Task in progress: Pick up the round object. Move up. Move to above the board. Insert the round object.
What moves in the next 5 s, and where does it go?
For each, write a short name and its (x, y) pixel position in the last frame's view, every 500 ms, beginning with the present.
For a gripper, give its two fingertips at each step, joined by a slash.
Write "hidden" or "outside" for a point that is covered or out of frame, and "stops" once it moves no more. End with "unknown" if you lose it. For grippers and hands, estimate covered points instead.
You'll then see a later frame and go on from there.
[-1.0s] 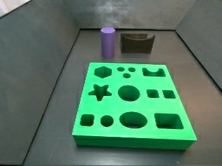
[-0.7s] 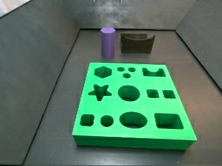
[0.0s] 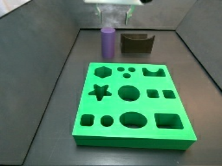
purple cylinder: (108, 43) (108, 43) (107, 42) (108, 41) (108, 31) (108, 19) hidden hidden hidden hidden hidden
gripper: (125, 26)/(103, 25) (118, 39)/(96, 39) (113, 38)/(103, 38) (114, 37)/(104, 37) (115, 31)/(105, 31) (115, 18)/(104, 18) outside outside outside outside outside

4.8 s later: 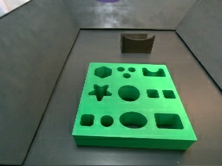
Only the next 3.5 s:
purple cylinder: hidden hidden (120, 13) (131, 40) (133, 58) (132, 69) (130, 79) (129, 88)
gripper: outside outside outside (145, 34)/(124, 35) (144, 51)/(125, 52) (143, 65)/(124, 66) (139, 74)/(122, 74) (138, 85)/(122, 85)

